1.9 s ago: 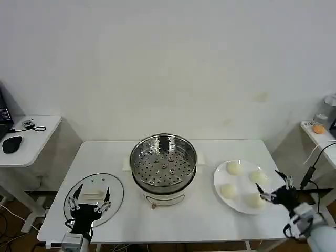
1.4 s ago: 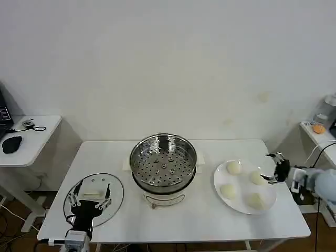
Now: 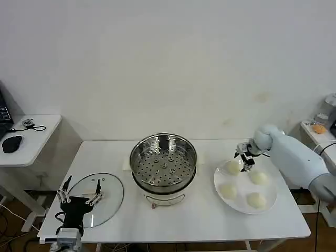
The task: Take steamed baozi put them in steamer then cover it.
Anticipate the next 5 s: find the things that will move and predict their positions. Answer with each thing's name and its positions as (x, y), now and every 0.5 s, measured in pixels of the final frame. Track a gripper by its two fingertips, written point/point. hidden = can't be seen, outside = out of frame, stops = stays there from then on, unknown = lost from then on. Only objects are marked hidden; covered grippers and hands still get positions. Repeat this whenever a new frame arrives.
white baozi: (234, 168) (235, 163) (236, 158) (218, 149) (188, 137) (173, 136) (169, 141) (164, 146) (162, 149) stops
robot's left gripper: (75, 174)/(99, 178) (75, 174)/(100, 177) (74, 174)/(99, 178) (74, 175)/(98, 178) (68, 175)/(93, 177) (61, 176)/(87, 178) (60, 176)/(86, 178) (60, 176)/(86, 178) (66, 174)/(91, 176) (73, 168)/(98, 172) (75, 166)/(99, 171)
robot's right gripper: (238, 175)/(232, 163) (236, 177)/(232, 167) (239, 166)/(234, 156) (225, 131)/(220, 121) (184, 136)/(175, 127) (171, 150)/(161, 145) (169, 153)/(159, 149) (170, 151)/(155, 147) (176, 135)/(161, 127) (222, 149)/(211, 134) (243, 186)/(236, 169)

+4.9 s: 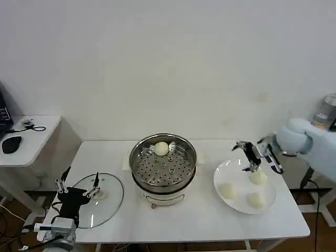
white baozi: (228, 191) (228, 191) (228, 191) (228, 190) (231, 185) (234, 180) (218, 157) (197, 129) (159, 143) (147, 157) (147, 160)
robot's left gripper: (74, 166)/(98, 171) (74, 168)/(98, 173) (72, 169)/(97, 173) (72, 169)/(96, 174) (72, 169)/(96, 173) (72, 168)/(97, 172) (71, 166)/(96, 171) (68, 165)/(93, 169) (63, 162)/(88, 165) stops
robot's right gripper: (242, 181)/(234, 164) (241, 195)/(234, 178) (230, 197)/(224, 182) (229, 198)/(224, 185) (232, 198)/(226, 186) (236, 186)/(231, 175) (228, 151)/(224, 139) (188, 139)/(183, 126) (156, 154)/(152, 142) (145, 166)/(142, 154) (147, 171)/(143, 155)

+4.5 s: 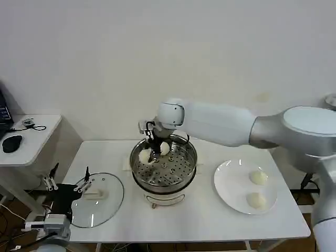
white baozi: (147, 157) (147, 160) (147, 162) stops
white baozi: (256, 200) (256, 200) (256, 200) (256, 200) (256, 200) (256, 200) (256, 200) (256, 200) (256, 195) (252, 170) (215, 137)
robot's left gripper: (62, 162)/(88, 165) (62, 162)/(88, 165) (65, 161)/(92, 164) (68, 164)/(94, 167) (67, 164)/(93, 169) (67, 166)/(92, 171) (66, 167)/(91, 171) (66, 168)/(91, 171) (66, 167)/(91, 171) (66, 167)/(91, 171) (64, 167)/(89, 171)
robot's right gripper: (145, 166)/(142, 154) (147, 171)/(143, 155) (160, 156)/(155, 139) (213, 158)/(206, 140) (250, 191)/(242, 173) (261, 206)/(253, 189) (260, 207)/(252, 191) (257, 206)/(252, 196) (256, 202)/(253, 196) (249, 170)/(247, 163) (209, 137)/(206, 129)

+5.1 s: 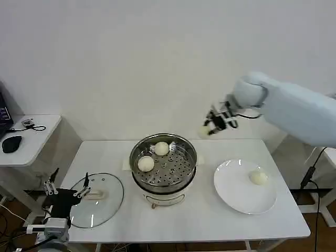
white baozi: (206, 131) (166, 151) (163, 172) (166, 177) stops
robot's left gripper: (62, 166)/(88, 170) (56, 168)/(82, 171) (55, 169)/(82, 172) (56, 168)/(82, 171) (56, 167)/(82, 170) (60, 163)/(86, 167) (62, 161)/(88, 165) (61, 162)/(86, 167) stops
robot's right gripper: (199, 136)/(194, 129) (166, 160)/(159, 154) (167, 178)/(159, 173) (174, 183)/(157, 174) (174, 168)/(158, 158) (202, 150)/(192, 135) (251, 167)/(245, 150) (270, 182)/(265, 166) (263, 185)/(260, 169) (258, 186)/(256, 174) (260, 184)/(258, 174)

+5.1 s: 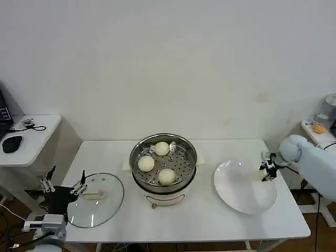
white baozi: (260, 174) (238, 144) (199, 131) (176, 144) (178, 154) (179, 158) stops
robot's left gripper: (59, 164)/(85, 168) (59, 162)/(84, 166) (57, 160)/(82, 164) (55, 159)/(81, 163) (55, 160)/(81, 164) (54, 160)/(80, 164) (53, 160)/(80, 163) (58, 162)/(84, 166) (79, 169)/(97, 179) (89, 183)/(96, 195) (93, 188)/(96, 200)
robot's right gripper: (261, 181)/(258, 171) (238, 145)/(235, 134) (191, 135)/(189, 123) (175, 153)/(175, 142) (177, 163)/(177, 152) (178, 164)/(178, 148) (171, 146)/(175, 129) (162, 120)/(176, 105) (237, 127)/(256, 123) (272, 150)/(295, 150) (280, 161)/(304, 162)

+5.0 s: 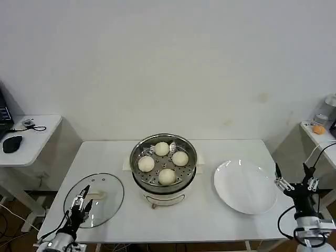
round glass lid: (94, 200) (94, 200) (94, 200) (93, 199) (89, 189) (84, 168) (100, 156) (125, 154) (150, 155) (160, 156) (163, 158)
robot's left gripper: (93, 188)/(96, 200) (93, 183)/(95, 195) (96, 181)/(96, 187) (97, 186)/(97, 186) (94, 180)/(94, 180) (84, 153)/(84, 153) (102, 139)/(102, 139) (127, 137)/(127, 137) (155, 137)/(155, 137) (166, 138)/(166, 138) (170, 142)/(170, 142)
robot's right gripper: (280, 161)/(304, 162) (279, 168)/(303, 168) (275, 173)/(299, 173) (273, 175)/(297, 175) (271, 173)/(295, 172) (267, 176)/(291, 175) (254, 176)/(278, 174) (240, 177)/(262, 176) (232, 179)/(254, 177) (229, 180)/(250, 178) (226, 181)/(247, 179)

